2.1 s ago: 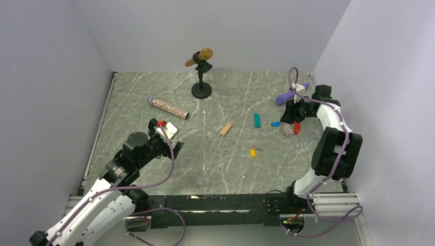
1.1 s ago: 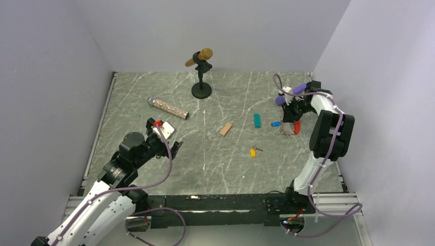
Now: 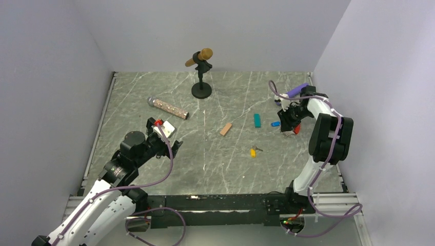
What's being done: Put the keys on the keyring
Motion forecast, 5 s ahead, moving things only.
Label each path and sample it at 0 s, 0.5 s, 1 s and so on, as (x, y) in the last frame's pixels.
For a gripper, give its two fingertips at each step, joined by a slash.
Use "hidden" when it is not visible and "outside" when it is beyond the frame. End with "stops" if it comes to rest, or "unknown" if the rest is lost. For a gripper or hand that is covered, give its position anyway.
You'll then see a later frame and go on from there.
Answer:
robot's right gripper: (282, 131)/(285, 128) (283, 134)/(285, 131) (284, 132)/(286, 129) (281, 134)/(283, 130) (282, 134)/(283, 131) (280, 131)/(280, 131) (274, 130)/(274, 130) (273, 133)/(273, 132) (272, 138)/(273, 136) (271, 135)/(272, 133) (271, 135)/(272, 132)

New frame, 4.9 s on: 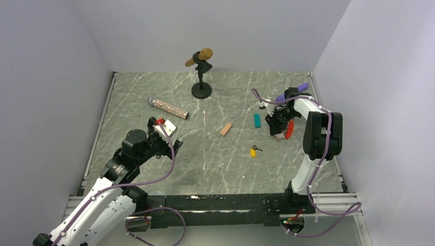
robot's right gripper: (271, 135)/(272, 132) (271, 135)/(272, 133) (271, 135)/(272, 135) (271, 135)/(271, 135) (271, 135)/(272, 134) (271, 128)/(272, 126) (273, 132)/(274, 130) (274, 133)/(276, 131) (274, 131)/(275, 130) (274, 130)/(275, 129) (280, 127)/(280, 127)

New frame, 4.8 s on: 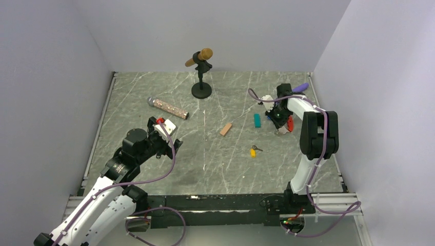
metal keyring with red handle: (285, 126) (286, 125) (286, 124) (286, 124) (286, 124) (286, 124) (281, 125) (275, 125) (269, 125) (259, 115) (241, 119)
robot's left gripper: (166, 127)/(182, 141) (166, 127)/(182, 141) (166, 127)/(182, 141) (166, 127)/(182, 141) (166, 127)/(182, 141) (166, 127)/(182, 141) (166, 127)/(182, 141) (166, 127)/(182, 141) (174, 128)/(187, 144) (184, 128)/(195, 146) (185, 125)/(196, 143)
robot's right gripper: (278, 128)/(278, 128) (283, 122)/(285, 121) (280, 126)/(282, 124) (279, 129)/(281, 128) (278, 129)/(280, 127) (278, 128)/(279, 126) (278, 126)/(278, 126) (275, 122)/(275, 122) (267, 121)/(267, 121) (263, 100)/(263, 100) (241, 98)/(241, 98)

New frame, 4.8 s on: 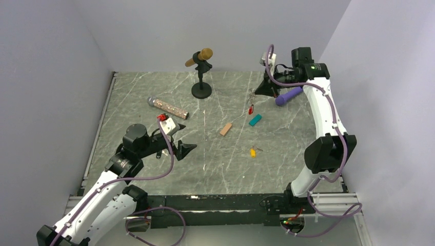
metal keyring with red handle: (251, 106) (224, 140) (211, 167) (210, 164) (211, 164) (210, 164) (211, 163) (212, 163) (210, 166) (212, 165) (211, 162)
key with blue tag: hidden (213, 149) (206, 168) (205, 166) hidden (205, 163) (203, 164) (201, 164) hidden (202, 165) (200, 165)
robot's left gripper: (185, 127)/(196, 144) (180, 123)/(191, 140) (185, 138)/(190, 143) (197, 144)/(201, 149) (200, 147)/(204, 154) (198, 144)/(202, 150) (201, 146)/(205, 153) (204, 150)/(206, 157) (204, 151)/(207, 159) (207, 156)/(207, 156) (204, 154)/(204, 154)
robot's right gripper: (254, 93)/(254, 93) (224, 121)/(224, 121) (211, 156)/(211, 156) (210, 155)/(210, 155) (210, 155)/(210, 155) (210, 155)/(210, 155) (209, 155)/(209, 155) (209, 155)/(209, 155) (209, 155)/(209, 155) stops

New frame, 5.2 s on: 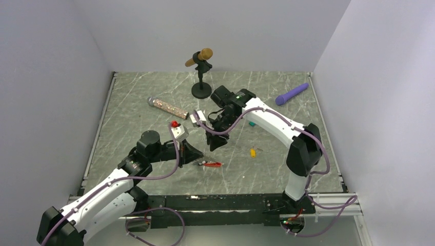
robot's left gripper: (203, 154)/(203, 154) (203, 152)/(203, 152) (203, 146)/(203, 146) (200, 144)/(200, 144) (186, 138)/(195, 143) (195, 143)/(200, 147) (199, 146)/(203, 150) (200, 148)/(204, 151) stops

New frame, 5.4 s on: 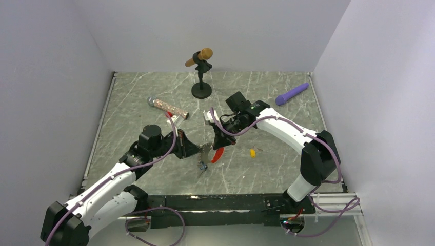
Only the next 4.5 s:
metal keyring with red handle: (211, 154) (206, 154) (200, 154) (201, 152) (203, 150) (204, 155) (204, 160) (206, 162) (208, 159) (213, 150)
key with blue tag: (203, 167) (199, 163) (193, 159) (194, 152) (195, 150) (192, 160) (194, 164) (195, 170) (195, 171) hidden
key with black tag: hidden (159, 154) (159, 154) (159, 154) (159, 154) (159, 154) (159, 154) (159, 154) (159, 154) (225, 151)
robot's left gripper: (201, 149)/(201, 149) (197, 149)/(197, 149) (192, 143)/(192, 143) (195, 136)/(195, 136) (199, 139)/(199, 139) (197, 148)/(197, 148) (199, 150)/(199, 150) (199, 150)/(199, 150) (196, 144)/(200, 154) (192, 140)/(198, 151)
robot's right gripper: (213, 149)/(213, 149) (214, 155)/(212, 150) (215, 155)/(211, 147) (209, 138)/(207, 132) (204, 153)/(203, 150) (212, 144)/(209, 137) (203, 151)/(199, 146) (202, 151)/(200, 148) (199, 144)/(199, 144) (214, 138)/(214, 138)

